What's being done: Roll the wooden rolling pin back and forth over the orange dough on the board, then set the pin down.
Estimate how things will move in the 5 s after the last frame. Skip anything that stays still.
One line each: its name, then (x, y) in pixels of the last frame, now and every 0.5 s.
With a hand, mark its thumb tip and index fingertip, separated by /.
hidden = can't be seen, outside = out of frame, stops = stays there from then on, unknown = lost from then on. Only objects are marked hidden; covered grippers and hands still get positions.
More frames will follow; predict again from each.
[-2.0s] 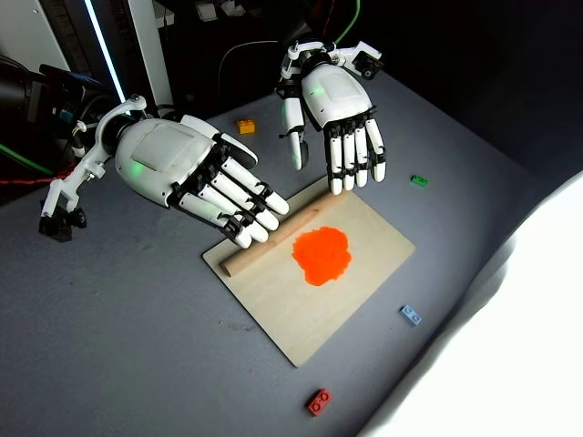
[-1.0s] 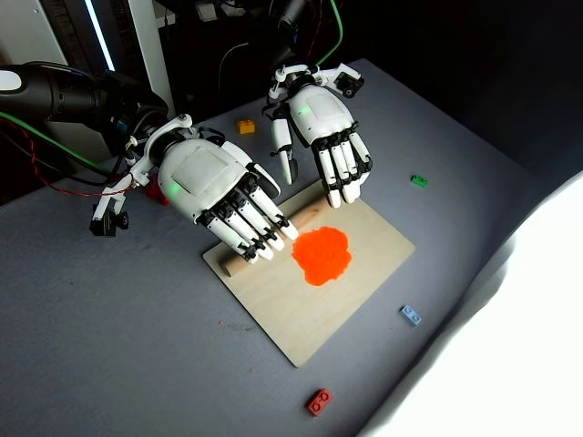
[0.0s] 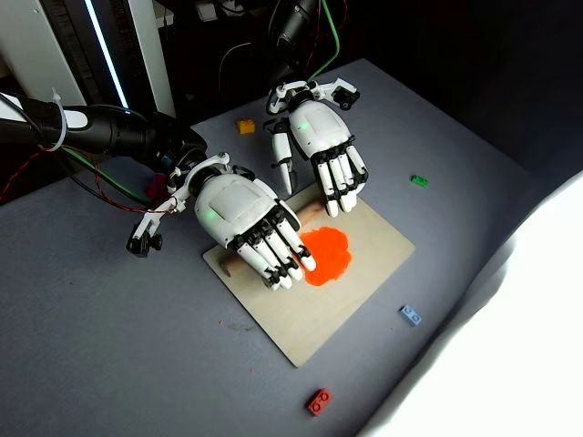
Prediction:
wooden rolling pin: (285, 228) (285, 228) (285, 228) (285, 228) (286, 228) (288, 229) (291, 232) (294, 233) (296, 235) (299, 238) (302, 241)
left robot hand: (298, 228)/(313, 268) (299, 218)/(317, 257) (290, 208)/(315, 245) (288, 210)/(313, 247) (287, 212)/(312, 250) (286, 218)/(311, 256) (289, 222)/(313, 260) (291, 224)/(314, 264) (292, 227)/(316, 266) (294, 231)/(319, 271) (297, 235)/(322, 276)
right robot hand: (291, 193)/(333, 216) (288, 196)/(333, 217) (287, 196)/(341, 217) (286, 198)/(341, 217) (288, 199)/(343, 220) (290, 202)/(346, 225) (290, 205)/(345, 229) (292, 207)/(347, 231) (293, 211)/(348, 234) (295, 214)/(351, 237) (298, 217)/(353, 240)

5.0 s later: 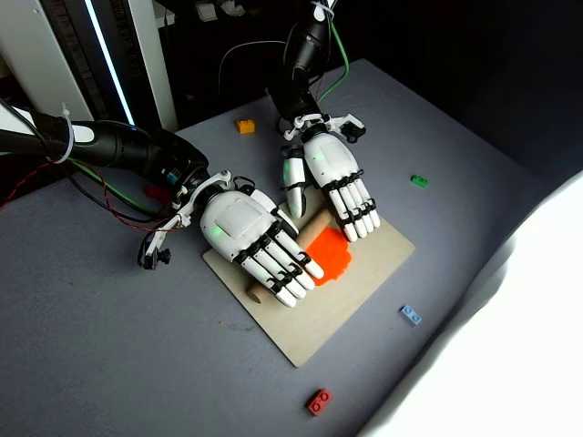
wooden rolling pin: (302, 241) (305, 244) (308, 246) (311, 248) (314, 250) (315, 251) (318, 253) (320, 255) (322, 258) (324, 261) (328, 266)
left robot hand: (297, 235)/(322, 276) (300, 237)/(324, 279) (302, 239)/(327, 281) (302, 239)/(328, 281) (303, 239)/(329, 282) (305, 243)/(330, 288) (308, 246)/(334, 291) (311, 250)/(337, 296) (312, 253)/(339, 300) (315, 258)/(342, 305) (319, 263)/(346, 311)
right robot hand: (298, 217)/(353, 240) (302, 222)/(358, 245) (306, 227)/(362, 249) (309, 231)/(366, 253) (312, 235)/(370, 256) (313, 237)/(372, 261) (315, 240)/(373, 263) (316, 243)/(375, 266) (317, 247)/(378, 270) (319, 250)/(380, 273) (323, 254)/(385, 276)

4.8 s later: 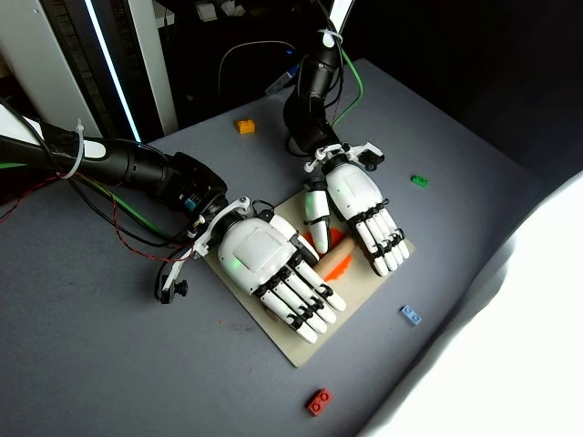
wooden rolling pin: (327, 264) (331, 269) (334, 274) (336, 278) (338, 282) (338, 282) (338, 282) (338, 280) (339, 278) (337, 275) (334, 271)
left robot hand: (318, 260)/(344, 309) (321, 266)/(348, 315) (323, 270)/(352, 320) (325, 274)/(354, 325) (327, 278)/(356, 330) (328, 278)/(357, 330) (328, 277)/(358, 329) (327, 273)/(356, 325) (325, 269)/(355, 320) (324, 265)/(347, 314) (322, 260)/(339, 309)
right robot hand: (322, 253)/(384, 275) (324, 256)/(386, 278) (327, 260)/(389, 282) (330, 264)/(393, 286) (333, 268)/(397, 290) (333, 268)/(397, 291) (333, 268)/(397, 291) (332, 266)/(395, 290) (332, 264)/(394, 289) (330, 261)/(388, 287) (329, 258)/(381, 285)

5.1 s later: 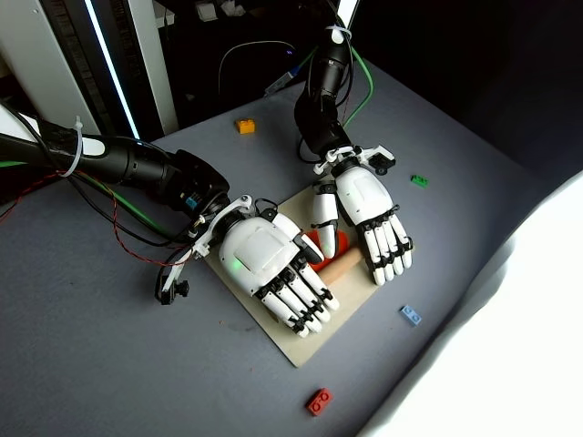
wooden rolling pin: (333, 270) (331, 267) (328, 263) (325, 260) (323, 256) (321, 254) (319, 251) (317, 249) (316, 247) stops
left robot hand: (322, 259)/(337, 308) (319, 252)/(335, 299) (314, 249)/(331, 295) (312, 243)/(328, 289) (307, 240)/(323, 285) (306, 230)/(325, 275) (304, 225)/(324, 268) (301, 220)/(321, 263) (298, 216)/(319, 258) stops
right robot hand: (329, 258)/(380, 284) (328, 254)/(378, 280) (326, 249)/(377, 275) (323, 245)/(373, 271) (322, 240)/(371, 268) (321, 232)/(371, 258) (318, 228)/(370, 253) (314, 223)/(366, 248) (310, 218)/(361, 243) (307, 213)/(357, 237) (304, 208)/(354, 232)

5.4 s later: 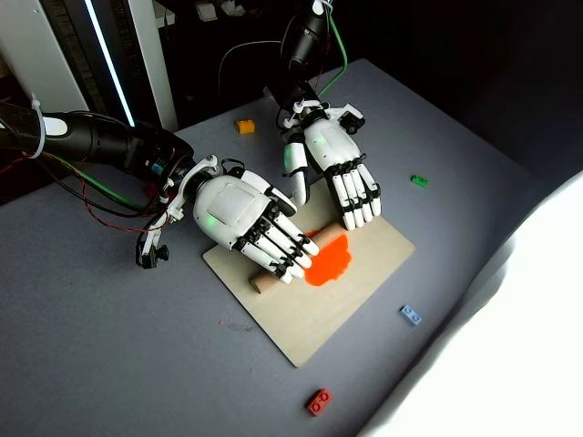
wooden rolling pin: (315, 244) (315, 243) (314, 243) (313, 242) (312, 240) (309, 237) (308, 236) (307, 235) stops
left robot hand: (295, 212)/(317, 253) (295, 212)/(316, 253) (294, 211)/(316, 252) (293, 208)/(314, 249) (291, 205)/(312, 246) (287, 200)/(307, 241) (285, 197)/(305, 237) (283, 194)/(303, 234) (284, 190)/(304, 230) stops
right robot hand: (302, 204)/(351, 229) (299, 202)/(350, 226) (298, 201)/(349, 225) (295, 198)/(345, 222) (292, 194)/(342, 219) (288, 187)/(336, 213) (284, 183)/(331, 210) (280, 179)/(326, 207) (276, 175)/(321, 204) stops

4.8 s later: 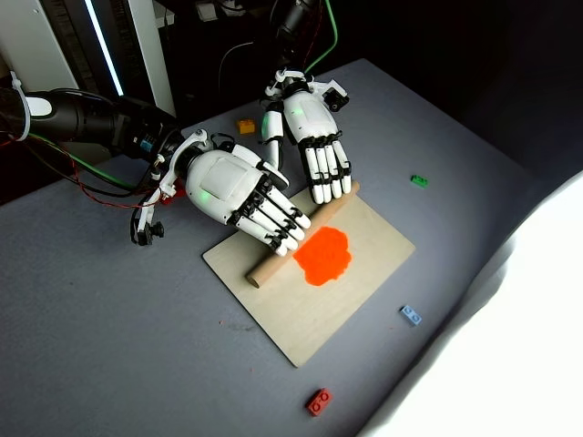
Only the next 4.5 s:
left robot hand: (287, 185)/(309, 226) (283, 187)/(304, 228) (282, 185)/(303, 226) (281, 183)/(301, 224) (277, 182)/(297, 223) (277, 182)/(298, 223) (279, 190)/(301, 233) (282, 199)/(306, 245) (287, 204)/(317, 253) (290, 190)/(326, 235)
right robot hand: (274, 173)/(319, 202) (271, 175)/(316, 206) (273, 174)/(318, 205) (274, 173)/(319, 204) (272, 173)/(319, 204) (273, 173)/(319, 204) (274, 176)/(319, 208) (276, 177)/(321, 213) (284, 168)/(330, 210) (279, 154)/(326, 203)

